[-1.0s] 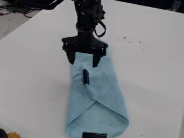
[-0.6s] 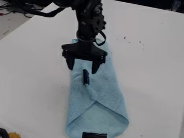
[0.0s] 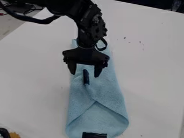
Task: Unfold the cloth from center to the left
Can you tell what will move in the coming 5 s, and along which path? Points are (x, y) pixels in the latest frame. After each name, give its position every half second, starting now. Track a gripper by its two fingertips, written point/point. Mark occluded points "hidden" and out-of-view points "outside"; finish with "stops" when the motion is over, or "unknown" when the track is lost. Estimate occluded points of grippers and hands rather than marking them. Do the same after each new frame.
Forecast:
light blue cloth with black tape: (95, 91) (95, 91) (95, 91) (95, 91) (95, 91) (96, 91) (97, 91) (105, 89) (108, 89) (110, 89) (112, 88)
black robot gripper: (74, 74)/(96, 77) (75, 80)/(95, 82) (79, 80)/(91, 82) (81, 80)/(90, 81) (83, 80)/(88, 80) (88, 78)/(91, 78) (104, 71)/(106, 71) (133, 66)/(136, 66) (140, 64)/(148, 65) (140, 64)/(155, 66) (140, 63)/(161, 66)

